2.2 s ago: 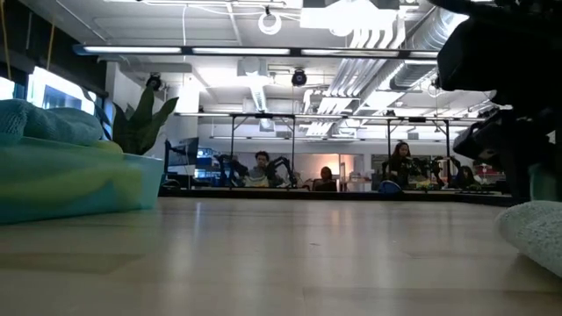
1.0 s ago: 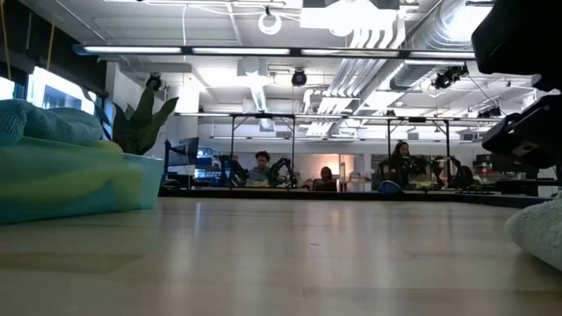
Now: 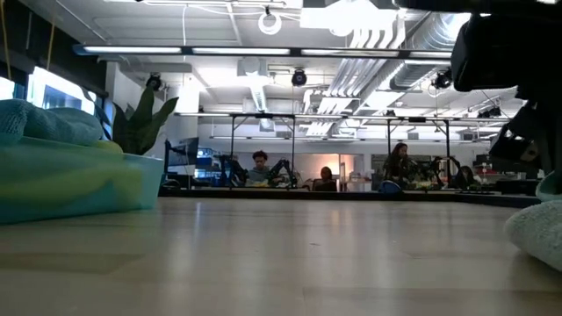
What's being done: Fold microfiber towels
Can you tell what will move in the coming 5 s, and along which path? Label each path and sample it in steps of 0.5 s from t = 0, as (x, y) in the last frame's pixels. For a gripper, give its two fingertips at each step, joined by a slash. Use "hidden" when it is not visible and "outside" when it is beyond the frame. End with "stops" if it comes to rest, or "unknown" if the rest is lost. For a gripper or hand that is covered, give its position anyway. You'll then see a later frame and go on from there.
light green microfiber towel: (544, 232) (515, 195) (418, 165) (369, 157) (373, 153) (376, 149) (372, 150) (368, 150) (361, 147) (356, 139) (351, 127)
robot's left gripper: outside outside outside (326, 9)/outside (322, 33)/(336, 18) (313, 66)/(326, 52) (290, 81)/(293, 76) (263, 103)/(264, 102) (276, 91)/(280, 86) (260, 108)/(264, 105) (262, 32)/(262, 31)
robot's right gripper: outside (444, 108)/(444, 108) (340, 23)/(340, 23) (336, 24)/(336, 24) (337, 27)/(337, 27) outside outside (352, 6)/(352, 6) (349, 16)/(349, 16) outside (359, 0)/(359, 0)

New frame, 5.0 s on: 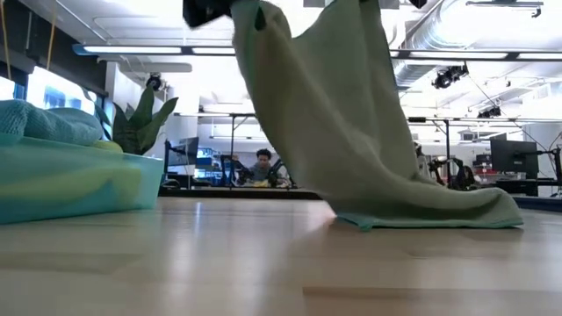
light green microfiber towel: (351, 127) (334, 112) (321, 95) (309, 93) (302, 110) (300, 122) (303, 120) (303, 123) (301, 128) (302, 134) (308, 145)
robot's left gripper: (262, 32)/(262, 31) outside outside (241, 5)/(241, 5) (246, 31)/(246, 31) (217, 74)/(217, 74) (233, 51)/(233, 51) (243, 31)/(243, 31) (237, 51)/(237, 51) (227, 80)/(227, 80) (212, 88)/(212, 88)
robot's right gripper: (359, 0)/(359, 0) outside outside outside (357, 29)/(357, 29) (371, 42)/(371, 42) (366, 42)/(366, 42) (361, 18)/(361, 18) (362, 50)/(362, 50) (388, 74)/(388, 74) (429, 98)/(429, 98)

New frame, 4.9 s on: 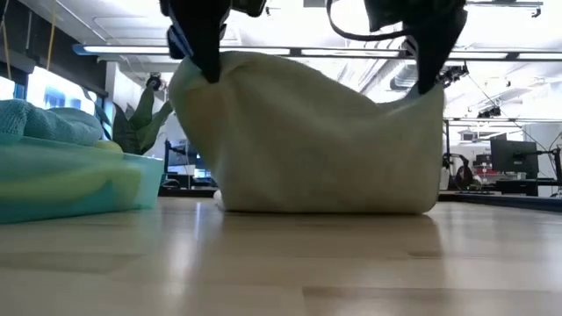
light green microfiber towel: (309, 144) (304, 150) (297, 162) (290, 183) (284, 190) (279, 195) (278, 196) stops
robot's left gripper: (215, 81)/(215, 81) (192, 110)/(192, 110) (202, 113)/(202, 113) (196, 149)/(196, 149) (203, 178)/(203, 178) (210, 182)/(211, 182) (213, 182)/(213, 182) (213, 182)/(213, 182) (212, 182)/(212, 182) (212, 181)/(212, 182) (191, 170)/(192, 175)
robot's right gripper: (420, 93)/(420, 93) (472, 107)/(472, 107) (433, 112)/(433, 112) (390, 156)/(390, 156) (361, 161)/(361, 161) (352, 181)/(352, 181) (355, 188)/(355, 188) (355, 178)/(359, 176) (344, 192)/(349, 192) (349, 203)/(356, 203) (352, 203)/(358, 202)

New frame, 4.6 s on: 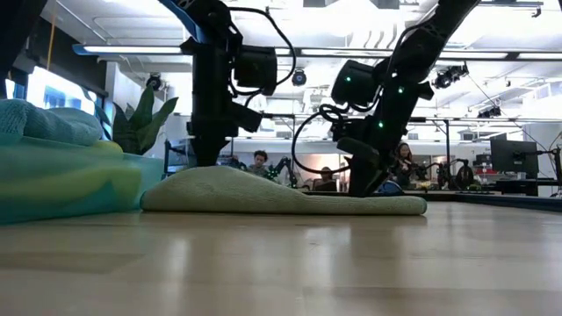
light green microfiber towel: (277, 197) (275, 198) (274, 199) (274, 199) (300, 200) (347, 201) (350, 204) (346, 205) stops
robot's left gripper: (208, 181)/(209, 182) (194, 166)/(196, 169) (199, 159)/(197, 158) (192, 157)/(189, 156) (176, 154)/(170, 154) (230, 153)/(229, 151) (262, 189)/(269, 192) (189, 184)/(184, 190) (277, 139)/(281, 136) (266, 189)/(271, 189) (278, 190)/(286, 191)
robot's right gripper: (349, 203)/(356, 203) (354, 204)/(361, 202) (352, 193)/(358, 193) (356, 183)/(357, 185) (397, 227)/(392, 223) (454, 213)/(445, 208) (446, 212)/(438, 207) (443, 211)/(434, 206) (441, 165)/(441, 167) (478, 170)/(499, 184) (485, 188)/(513, 204)

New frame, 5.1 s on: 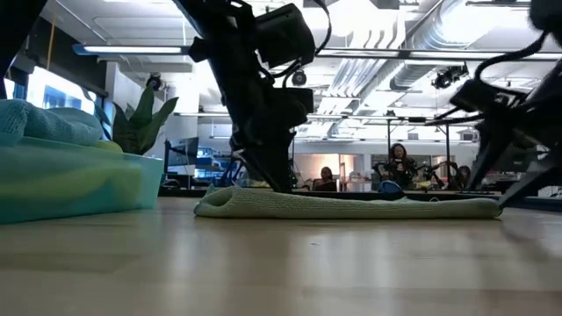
light green microfiber towel: (345, 205) (347, 206) (348, 206) (344, 206) (335, 203) (324, 198) (312, 193) (280, 189) (251, 192) (243, 195) (243, 195)
robot's left gripper: (280, 189)/(288, 191) (279, 214)/(284, 216) (292, 212)/(298, 213) (289, 214)/(295, 215) (287, 205)/(292, 205) (297, 105)/(305, 91) outside outside outside outside outside
robot's right gripper: (472, 189)/(498, 205) (456, 208)/(481, 223) (462, 210)/(486, 222) (460, 209)/(482, 219) (454, 205)/(456, 206) (399, 152)/(399, 152) (332, 159)/(332, 159) (264, 132)/(264, 132) (209, 148)/(209, 148) (193, 146)/(207, 160) (252, 140)/(270, 152)

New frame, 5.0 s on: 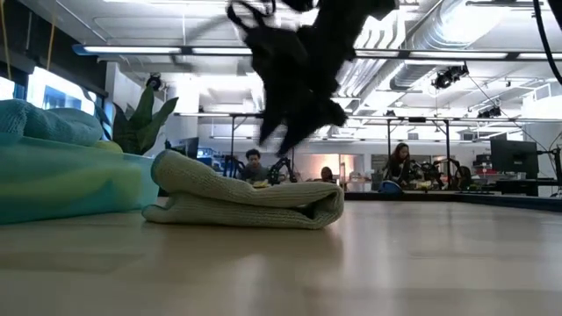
light green microfiber towel: (243, 195) (264, 195) (350, 198) stops
robot's left gripper: outside outside (165, 39)/(185, 11) (235, 92)/(257, 67) (243, 110)/(265, 89) (247, 111)/(269, 89) (248, 109)/(271, 86) (248, 109)/(271, 87) (252, 114)/(273, 93) (257, 122)/(274, 100) (255, 128)/(276, 104)
robot's right gripper: (252, 140)/(270, 152) (323, 217)/(330, 216) (376, 178)/(380, 180) (390, 101)/(394, 117) (407, 83)/(404, 103) (410, 87)/(409, 104) (413, 85)/(414, 99) (418, 108)/(420, 120) stops

